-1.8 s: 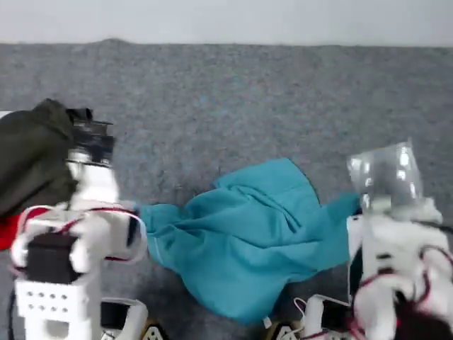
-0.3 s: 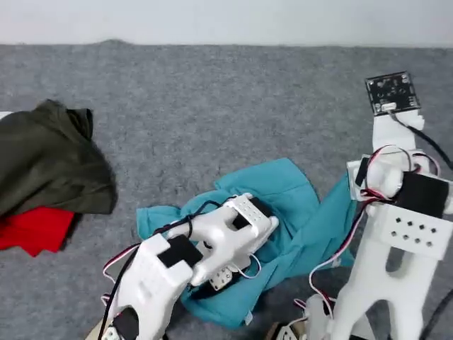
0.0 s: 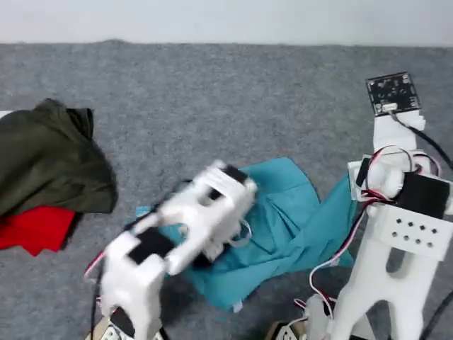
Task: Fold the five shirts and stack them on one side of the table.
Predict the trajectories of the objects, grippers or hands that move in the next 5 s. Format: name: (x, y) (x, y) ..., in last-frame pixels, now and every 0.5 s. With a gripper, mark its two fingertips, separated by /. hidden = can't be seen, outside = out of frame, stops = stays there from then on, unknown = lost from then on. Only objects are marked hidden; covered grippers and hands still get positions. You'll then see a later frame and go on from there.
teal printed T-shirt: (255, 230) (269, 214) (258, 202) (273, 194) (278, 192) (250, 164) (219, 146) (208, 147) (204, 146) stops
left gripper: (191, 261)/(196, 265) (174, 187)/(180, 190) (130, 149)/(138, 157) (125, 137)/(135, 147) (174, 136)/(182, 143) (174, 106)/(181, 109) (153, 88)/(166, 87) (129, 92)/(147, 89) (76, 97)/(94, 92) (39, 101)/(55, 93) (30, 116)/(45, 107)
right gripper: (356, 183)/(362, 186) (358, 193)/(365, 194) (396, 187)/(406, 186) (439, 165)/(445, 167) (410, 145)/(416, 148) (363, 126)/(370, 128) (324, 131)/(336, 122) (287, 159)/(299, 139) (248, 200)/(256, 178) (236, 214)/(242, 192) (250, 208)/(255, 190)

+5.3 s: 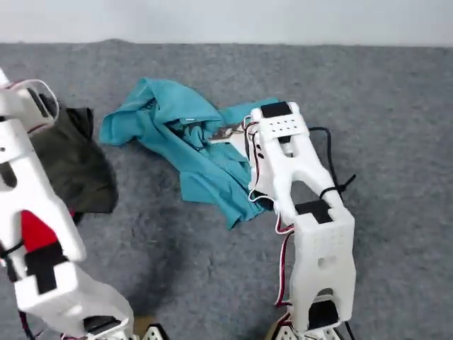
teal printed T-shirt: (202, 146) (202, 146) (203, 146) (204, 146) (213, 157) (233, 184) (239, 192) (241, 196) (242, 198) (241, 196) (238, 192)
left gripper: (34, 135)/(50, 126) (78, 149)/(95, 143) (82, 160)/(99, 154) (86, 171)/(103, 166) (86, 173)/(103, 168) (86, 173)/(103, 168) (124, 170)/(140, 168) (172, 166)/(186, 168) (210, 160)/(222, 165) (213, 146)/(220, 150) (196, 126)/(202, 129)
right gripper: (266, 208)/(269, 193) (242, 198)/(249, 180) (240, 207)/(245, 195) (237, 216)/(241, 211) (276, 226)/(280, 222) (299, 271)/(303, 266) (312, 269)/(320, 261) (325, 253)/(336, 242) (336, 239)/(350, 225) (340, 231)/(353, 217) (337, 230)/(350, 215)

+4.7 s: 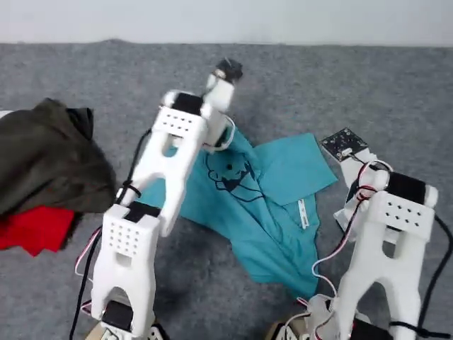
teal printed T-shirt: (241, 195) (237, 190) (233, 184) (230, 182) (228, 180) (225, 181) stops
left gripper: (214, 141)/(219, 144) (184, 116)/(190, 118) (155, 91)/(162, 93) (146, 87)/(153, 89) (141, 88)/(149, 90) (107, 75)/(123, 77) (82, 85)/(100, 87) (81, 110)/(97, 110) (89, 131)/(104, 131) (96, 143)/(111, 142) (103, 148)/(117, 148)
right gripper: (341, 228)/(355, 214) (333, 231)/(347, 216) (326, 235)/(339, 219) (324, 235)/(336, 219) (323, 234)/(336, 218) (323, 234)/(335, 218) (311, 212)/(324, 196) (288, 190)/(300, 172) (264, 176)/(274, 158) (256, 171)/(264, 152) (257, 172)/(265, 153)

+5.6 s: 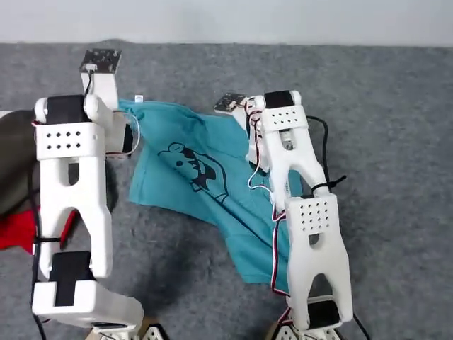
teal printed T-shirt: (224, 181) (224, 181) (224, 181) (224, 181) (224, 181) (230, 180) (243, 179) (251, 177) (251, 177) (251, 177) (263, 173)
left gripper: (111, 154)/(125, 154) (112, 159)/(125, 159) (113, 163)/(126, 163) (114, 170)/(126, 170) (113, 179)/(125, 180) (114, 181)/(126, 182) (114, 183)/(126, 184) (115, 190)/(127, 191) stops
right gripper: (259, 173)/(267, 154) (259, 166)/(267, 148) (259, 159)/(267, 141) (260, 157)/(267, 143) (262, 163)/(266, 157) (275, 154)/(280, 150) (316, 149)/(321, 144) (332, 148)/(338, 142) (329, 146)/(338, 135) (322, 144)/(328, 137) (339, 131)/(344, 126)

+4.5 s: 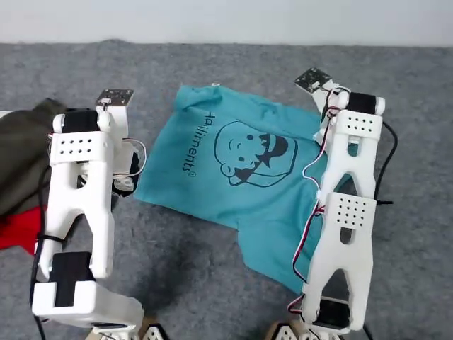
teal printed T-shirt: (251, 177) (263, 173) (268, 171) stops
left gripper: (115, 190)/(127, 191) (115, 190)/(127, 191) (115, 190)/(127, 191) (124, 191)/(136, 193) (159, 196)/(170, 200) (157, 197)/(173, 203) (156, 206)/(190, 222) (156, 210)/(198, 230) (156, 209)/(200, 227) (158, 196)/(201, 209) (159, 184)/(202, 191)
right gripper: (322, 144)/(328, 137) (339, 131)/(344, 126) (356, 130)/(362, 124) (360, 137)/(369, 125) (346, 136)/(358, 122) (311, 182)/(323, 166) (305, 250)/(316, 233) (301, 279)/(311, 260) stops

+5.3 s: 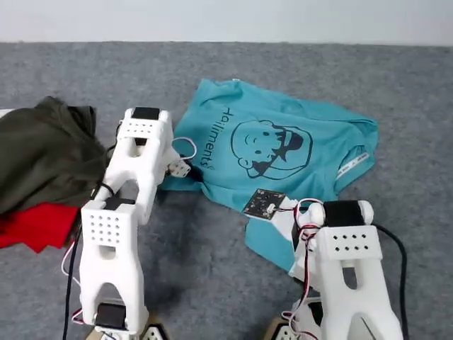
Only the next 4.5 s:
teal printed T-shirt: (269, 168) (267, 168) (265, 169) (265, 169) (265, 169) (265, 167) (265, 167) (265, 167) (266, 163) (266, 159)
left gripper: (160, 177)/(202, 180) (164, 187)/(188, 189) (168, 196)/(174, 199) (168, 196)/(174, 199) (168, 196)/(174, 199) (168, 196)/(174, 199) (168, 196)/(174, 199) (166, 193)/(172, 196) (161, 173)/(167, 176) (156, 155)/(162, 157)
right gripper: (299, 280)/(308, 262) (297, 284)/(305, 265) (296, 288)/(302, 268) (290, 280)/(296, 256) (285, 269)/(293, 247) (285, 272)/(293, 249) (285, 266)/(292, 248) (293, 254)/(298, 247) (313, 225)/(318, 219) (330, 198)/(335, 193)

